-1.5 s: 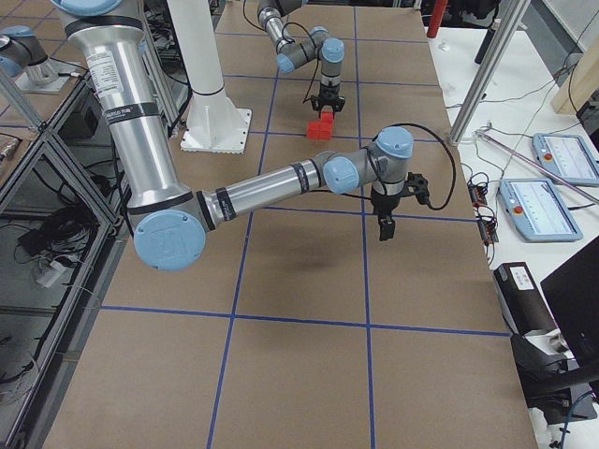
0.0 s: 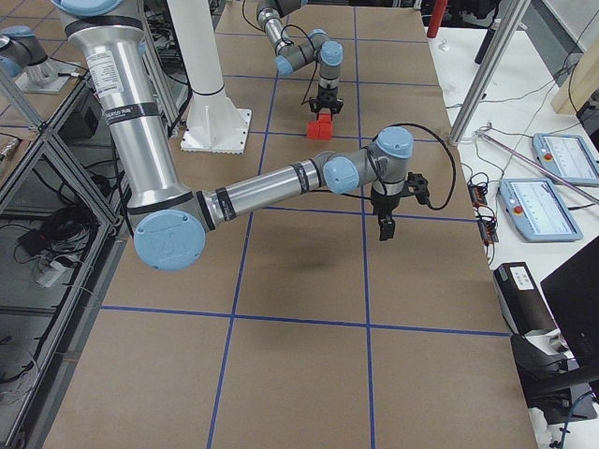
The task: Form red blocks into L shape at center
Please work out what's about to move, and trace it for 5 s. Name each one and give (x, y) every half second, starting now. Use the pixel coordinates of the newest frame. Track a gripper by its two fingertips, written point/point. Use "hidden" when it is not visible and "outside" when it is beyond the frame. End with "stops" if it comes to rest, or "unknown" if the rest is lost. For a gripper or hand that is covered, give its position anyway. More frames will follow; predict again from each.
robot's left gripper: (329, 120)/(318, 119) (330, 120)/(318, 119) (330, 120)/(318, 119) (330, 120)/(318, 119) (331, 121)/(319, 120) (332, 121)/(319, 120) (336, 119)/(316, 118) (338, 116)/(318, 115) (345, 109)/(324, 109) (366, 82)/(346, 86) (368, 45)/(353, 53)
robot's right gripper: (377, 215)/(383, 239) (377, 215)/(383, 239) (377, 215)/(383, 239) (377, 215)/(383, 239) (377, 215)/(383, 239) (377, 215)/(383, 239) (377, 215)/(383, 239) (377, 215)/(383, 239) (376, 216)/(383, 240) (375, 228)/(381, 253) (357, 257)/(363, 287)

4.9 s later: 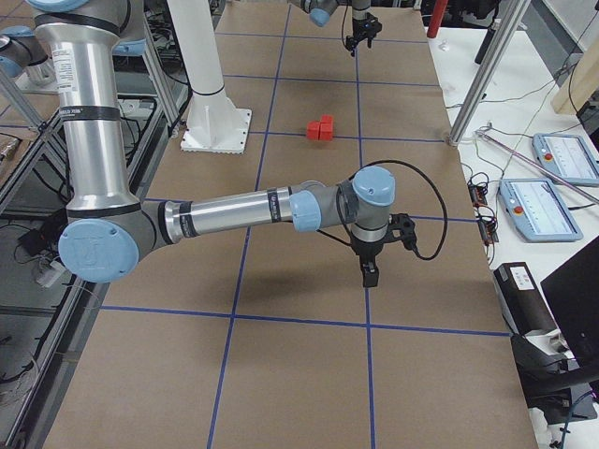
robot's left gripper: (368, 49)/(353, 57) (359, 13)/(350, 22) outside outside stops
robot's right gripper: (360, 254)/(367, 283) (326, 276)/(329, 307) (318, 283)/(321, 315) stops

